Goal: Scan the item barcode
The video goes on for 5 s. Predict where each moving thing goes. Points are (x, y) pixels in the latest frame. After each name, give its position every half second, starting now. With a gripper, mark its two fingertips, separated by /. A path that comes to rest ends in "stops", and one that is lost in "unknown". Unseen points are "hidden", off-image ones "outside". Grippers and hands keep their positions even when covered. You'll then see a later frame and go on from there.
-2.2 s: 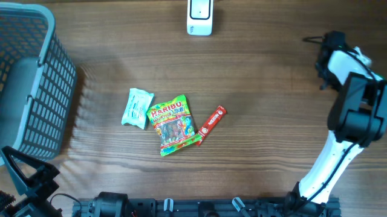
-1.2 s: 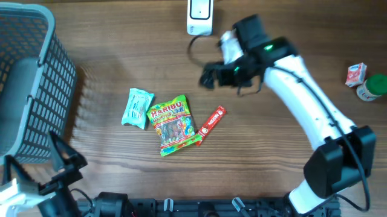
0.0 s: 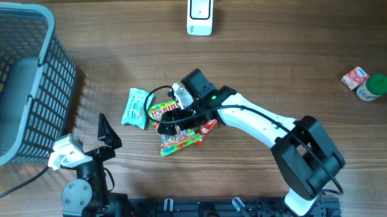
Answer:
green Haribo candy bag: (174, 125) (169, 127) (170, 129) (172, 130) (168, 133) (164, 134) (167, 127) (173, 119) (174, 119) stops
robot's right gripper: (159, 131)/(180, 125) (157, 135)/(176, 131) (159, 136)/(178, 135) (172, 132)/(195, 126) (168, 134)/(190, 131) (177, 147)/(178, 147) (187, 113)/(188, 113) (180, 115)/(204, 111) (170, 117)/(194, 105) (173, 122)/(195, 111) (178, 124)/(179, 124)

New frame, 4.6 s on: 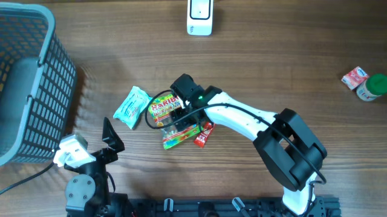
green Haribo candy bag: (174, 119) (177, 118) (178, 115) (178, 112) (187, 92) (202, 50) (209, 18) (225, 16) (285, 28) (327, 57) (335, 79)
robot's right gripper: (177, 123)/(193, 115) (180, 123)/(180, 123) (187, 118)/(187, 118) (183, 116)/(184, 117) (201, 98)/(202, 99) (211, 53)/(211, 54) (210, 15)/(210, 16) (216, 8)/(217, 9) (263, 36)/(264, 36) (341, 59)/(342, 60) (320, 46)/(339, 70)

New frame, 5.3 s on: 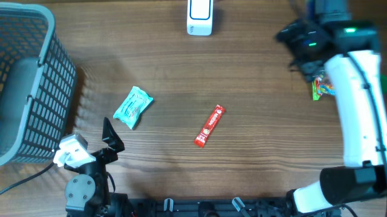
red Nescafe stick sachet: (210, 126) (210, 126) (210, 126) (210, 126) (210, 126) (206, 127) (188, 131) (176, 118) (167, 107) (162, 98) (160, 101)
robot's right gripper: (280, 41)/(301, 68) (211, 79)/(241, 95) (193, 95)/(221, 106) (194, 111)/(214, 121) (201, 115)/(219, 125) (209, 122)/(209, 123) (179, 132)/(179, 132) (172, 116)/(172, 117) (164, 101)/(164, 101) (159, 95)/(159, 95) (162, 94)/(162, 94)

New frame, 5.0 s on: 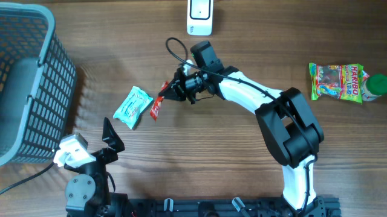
red Nescafe stick sachet: (160, 101) (190, 55) (213, 7) (213, 11) (220, 18) (259, 32) (297, 45) (320, 54) stops
robot's right gripper: (162, 94)/(162, 94) (200, 45)/(200, 45) outside (219, 3)/(219, 3) (217, 14)/(218, 15) (299, 31)/(300, 31) (331, 58)/(341, 72) (289, 30)/(309, 52) (134, 98)/(161, 110) (124, 99)/(148, 112) (133, 110)/(134, 110)

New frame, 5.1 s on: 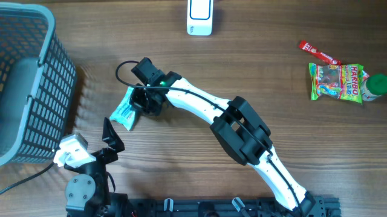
teal wipes packet: (129, 108) (204, 118) (199, 103) (200, 92) (202, 74) (195, 50) (193, 22) (193, 15) (190, 23) (204, 44) (215, 57)
robot's right gripper: (135, 112)/(136, 112) (207, 114)/(207, 115) (202, 100)/(202, 101) (203, 84)/(203, 85) (208, 80)/(208, 80) (200, 48)/(201, 48) (191, 21)/(191, 21) (194, 20)/(194, 21) (187, 23)/(187, 23) (233, 33)/(234, 33) (254, 36)/(275, 53)

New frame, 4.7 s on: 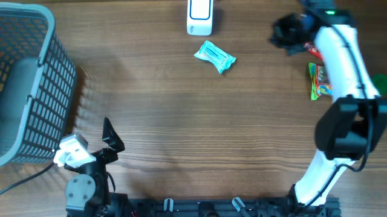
teal wipes packet: (215, 57) (215, 57) (215, 57) (209, 61) (251, 59) (290, 62) (300, 70) stops
robot's right gripper: (275, 40)/(275, 41) (218, 47)/(243, 50) (212, 54)/(235, 42) (206, 65)/(212, 60) (231, 70)/(232, 70) (310, 57)/(313, 58) (306, 58)/(332, 68) (309, 64)/(345, 75) (328, 97)/(368, 108) (342, 129)/outside (293, 118)/(332, 105)

